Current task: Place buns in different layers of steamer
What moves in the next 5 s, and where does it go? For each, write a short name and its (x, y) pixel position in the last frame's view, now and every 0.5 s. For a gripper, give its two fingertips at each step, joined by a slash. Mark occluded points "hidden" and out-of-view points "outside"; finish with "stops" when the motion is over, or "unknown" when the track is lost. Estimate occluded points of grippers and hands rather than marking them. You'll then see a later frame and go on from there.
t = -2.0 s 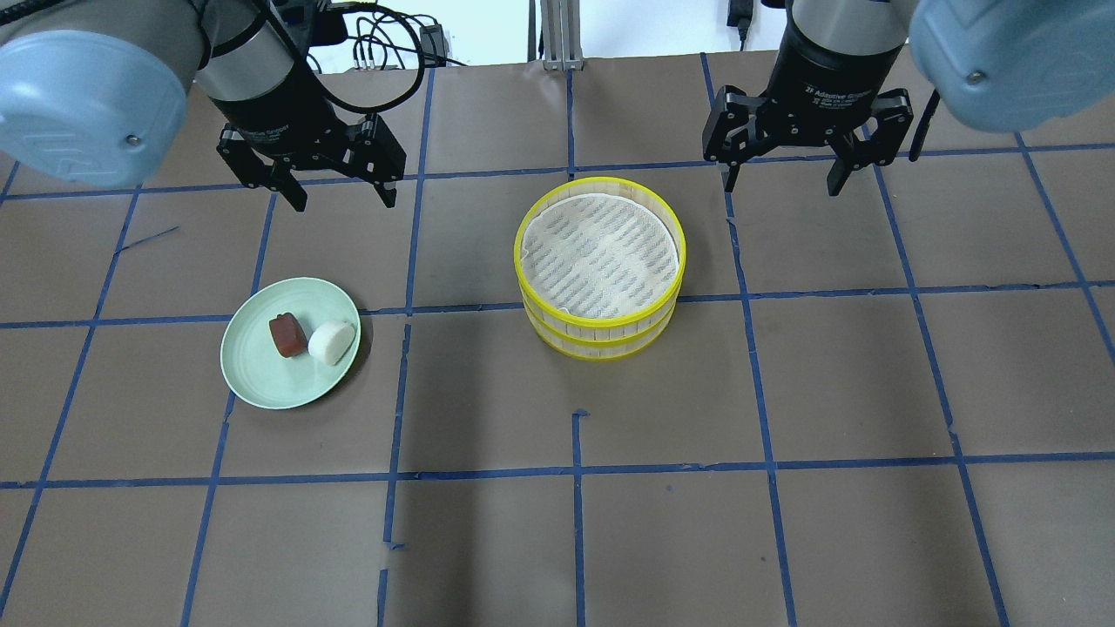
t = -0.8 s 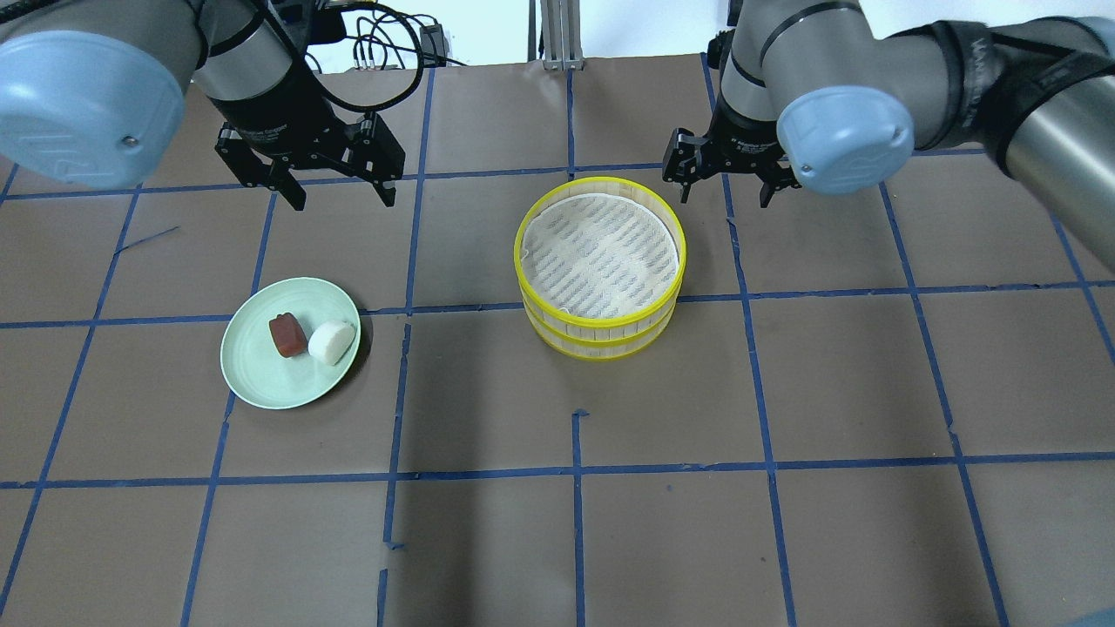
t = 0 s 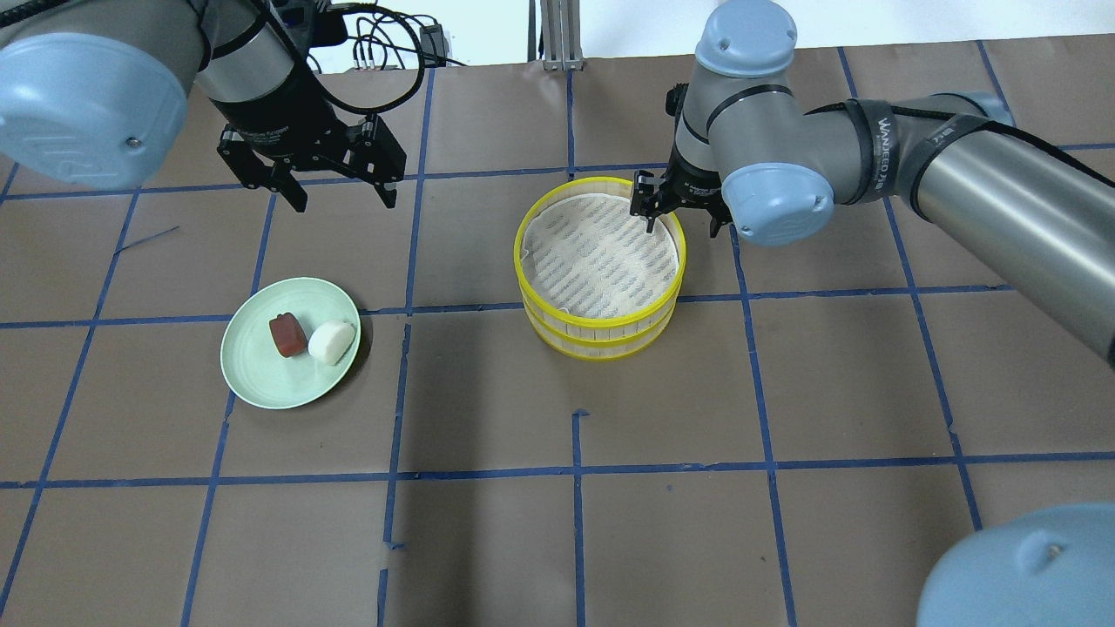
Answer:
yellow-rimmed steamer layer with cloth liner: (599, 260) (599, 260) (662, 238) (730, 214) (802, 196) (889, 203) (912, 202) stops
robot's left gripper: (308, 206)/(390, 201) (309, 205)/(390, 201) (309, 206)/(390, 201) (292, 212)/(372, 209) (300, 239)/(365, 243) (299, 266)/(352, 282) (307, 292)/(353, 311) (321, 317)/(365, 335) (314, 324)/(357, 342) (313, 341)/(332, 349) (309, 305)/(313, 306)
robot's right gripper: (651, 229)/(710, 233) (675, 251)/(688, 250) (690, 238)/(696, 238) (786, 194)/(793, 194) (905, 183)/(914, 183) (1000, 186)/(1009, 186) (1023, 187)/(1033, 186) stops

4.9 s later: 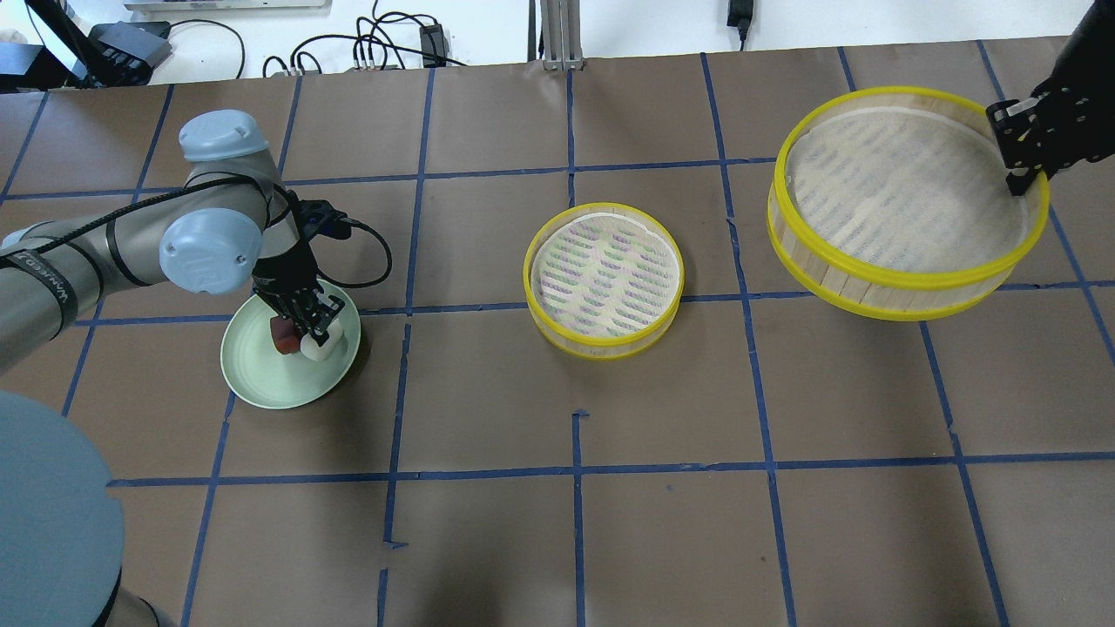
yellow-rimmed steamer layer with cloth liner: (909, 202) (909, 204) (911, 201) (912, 200) (913, 200) (913, 199) (912, 199) (865, 199) (814, 199) (734, 199) (625, 235)
white bun: (319, 341) (317, 285) (522, 245) (605, 258) (624, 271) (631, 280) (638, 289) (638, 289) (638, 289) (638, 289) hidden
robot's left gripper: (312, 319)/(317, 320) (362, 263)/(367, 263) (534, 235)/(538, 233) (602, 267)/(622, 257) (586, 273)/(643, 245) (582, 264)/(642, 235) (539, 248)/(601, 225) (369, 241)/(433, 226) (255, 294)/(317, 285) (249, 328)/(305, 321) (265, 343)/(310, 338)
robot's right gripper: (1017, 185)/(1026, 185) (1017, 186)/(1026, 185) (1019, 183)/(1029, 182) (1020, 182)/(1030, 182) (1020, 182)/(1030, 182) (1021, 181)/(1031, 181) (1020, 181)/(1030, 181) (1013, 184)/(1024, 183) (911, 184)/(920, 184) (768, 208)/(776, 208) (710, 236)/(718, 236)

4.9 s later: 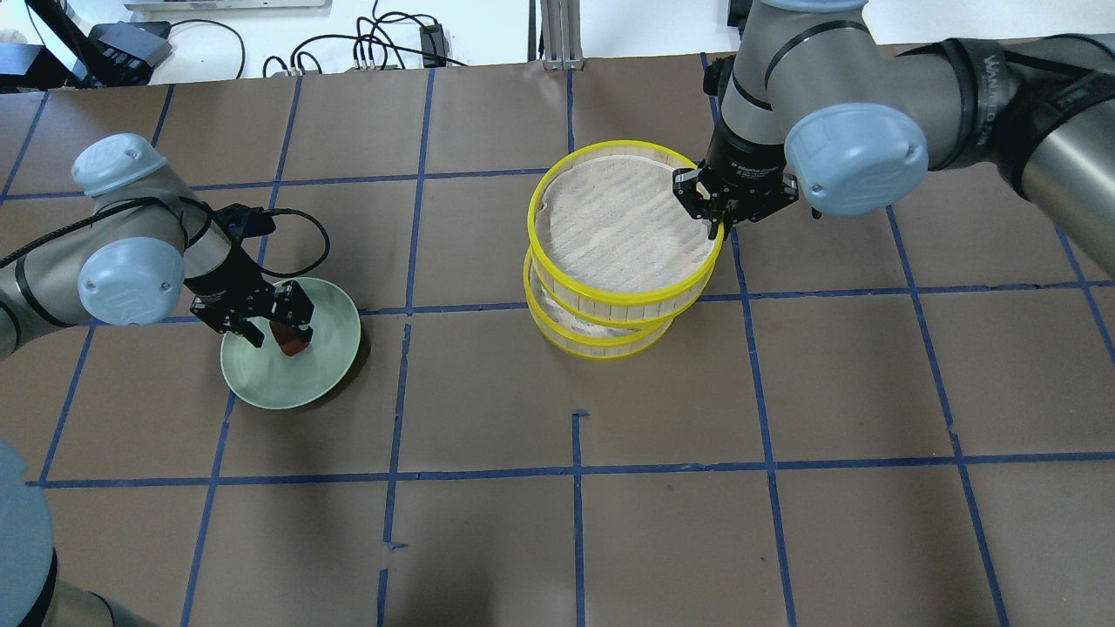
yellow-rimmed steamer layer with cloth liner: (625, 233) (622, 240) (617, 236) (609, 235) (596, 240) (599, 256) stops
reddish-brown bun: (289, 334) (283, 331) (329, 281) (372, 239) (390, 232) (390, 228) (390, 228) (389, 228) (391, 227) (412, 213) (434, 199)
robot's left gripper: (261, 342)/(311, 336) (278, 330)/(289, 329) (300, 276)/(307, 275) (376, 240)/(384, 238) (388, 232)/(395, 230) (388, 230)/(395, 228) (388, 231)/(395, 228) (387, 230)/(392, 228) (387, 230)/(392, 228) (391, 212)/(397, 210) (465, 200)/(470, 197)
robot's right gripper: (714, 231)/(722, 232) (710, 240)/(717, 240) (719, 235)/(726, 235) (689, 237)/(695, 237) (679, 249)/(685, 250) (682, 261)/(689, 262) (682, 253)/(688, 254) (682, 255)/(689, 256) (683, 257)/(693, 258) (676, 236)/(711, 239) (739, 191)/(815, 197)

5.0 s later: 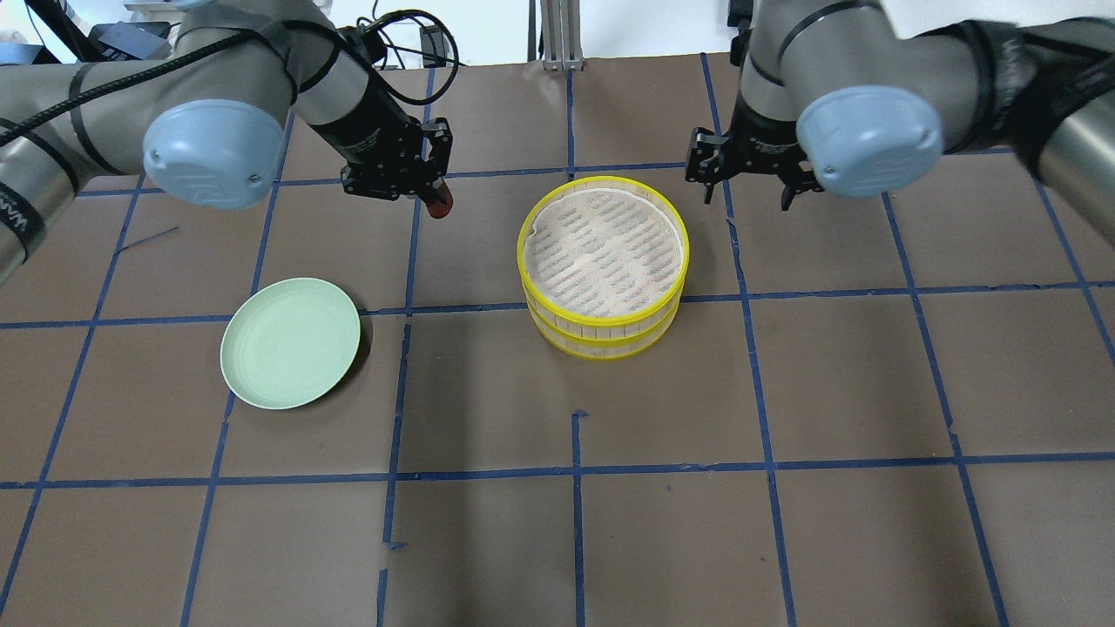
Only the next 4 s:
reddish-brown bun: (436, 199) (564, 213) (600, 227) (622, 247) (613, 250) stops
robot's left gripper: (474, 201)/(479, 198) (585, 219)/(590, 216) (587, 237)/(615, 220) (575, 237)/(623, 208) (534, 209)/(586, 175) (281, 202)/(363, 181) (181, 220)/(276, 210) (243, 232)/(333, 226) (264, 224)/(353, 221)
robot's right gripper: (745, 190)/(822, 196) (798, 200)/(893, 204) (811, 186)/(908, 192) (810, 181)/(908, 187) (808, 180)/(906, 185) (795, 173)/(891, 180) (790, 165)/(886, 171) (785, 154)/(880, 158) (781, 166)/(878, 169)

